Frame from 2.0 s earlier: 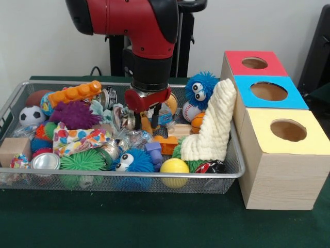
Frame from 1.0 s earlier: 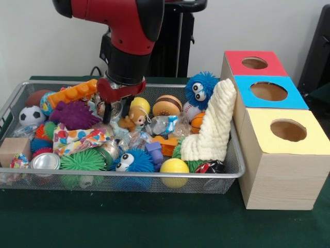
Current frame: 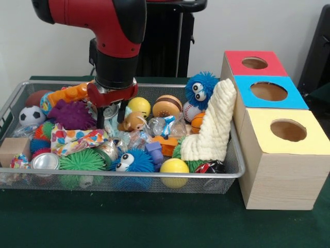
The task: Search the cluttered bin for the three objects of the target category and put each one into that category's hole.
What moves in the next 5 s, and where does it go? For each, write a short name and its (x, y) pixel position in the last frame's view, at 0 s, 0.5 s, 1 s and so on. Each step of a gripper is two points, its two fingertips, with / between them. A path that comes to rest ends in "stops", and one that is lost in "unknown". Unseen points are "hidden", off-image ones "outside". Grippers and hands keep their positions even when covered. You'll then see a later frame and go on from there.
brown plush monkey: (133, 122) (137, 122) (141, 120) (141, 123) (149, 126) (150, 128) stops
crushed silver and brown can: (108, 110) (113, 109) (117, 107) (119, 107) (125, 115) (129, 116) stops
crushed plastic bottle with blue label: (167, 126) (167, 126) (170, 126) (171, 126) (175, 131) stops
gripper: (114, 124)/(100, 129) (118, 123)/(104, 129) (126, 117)/(112, 122) (133, 115)/(120, 121) (151, 127)/(139, 134) (163, 133)/(152, 140) (161, 137)/(161, 137) (163, 135)/(160, 137) (163, 133)/(152, 140) (164, 133)/(153, 140) (159, 132)/(148, 139)

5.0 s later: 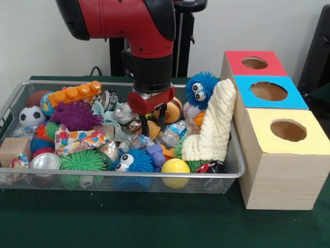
brown plush monkey: (150, 129) (144, 129) (142, 129) (142, 129) (143, 130) (143, 130) (166, 95) (194, 73) (222, 63) (240, 55) (255, 56)
crushed silver and brown can: (127, 117) (123, 116) (123, 116) (123, 116) (123, 116) (123, 116) (148, 123) (151, 124) stops
gripper: (159, 132)/(148, 139) (147, 133)/(136, 140) (144, 133)/(132, 140) (143, 134)/(132, 141) (140, 137)/(137, 139) (141, 135)/(140, 136) (163, 102)/(162, 104) (191, 79)/(190, 80) (222, 67)/(221, 68) (240, 56)/(239, 57) (257, 58)/(257, 59)

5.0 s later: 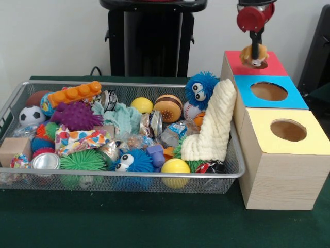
brown plush monkey: (254, 55) (263, 62) (260, 64) (259, 65) stops
gripper: (254, 57)/(253, 58) (265, 64)/(264, 65) (262, 67)/(261, 68) (260, 70)/(259, 71) (259, 71)/(258, 71) (258, 71)/(257, 71) stops

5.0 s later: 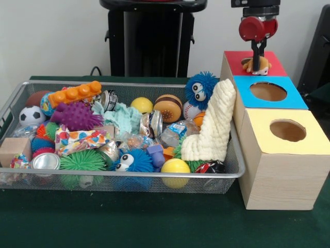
gripper: (256, 70)/(255, 70) (255, 69)/(254, 70) (255, 69)/(254, 69) (254, 69)/(253, 70) (252, 69)/(252, 69) (252, 69)/(251, 70) (251, 69)/(250, 70) (250, 69)/(249, 70) (247, 68)/(241, 73) stops

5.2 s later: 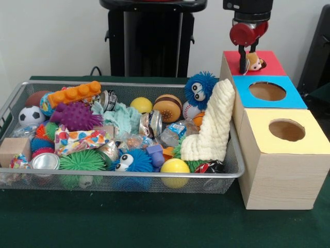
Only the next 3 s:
gripper: (247, 67)/(242, 73) (245, 64)/(239, 70) (238, 59)/(232, 66) (236, 58)/(230, 64) (234, 57)/(227, 63) (230, 56)/(222, 62) (229, 54)/(221, 59)

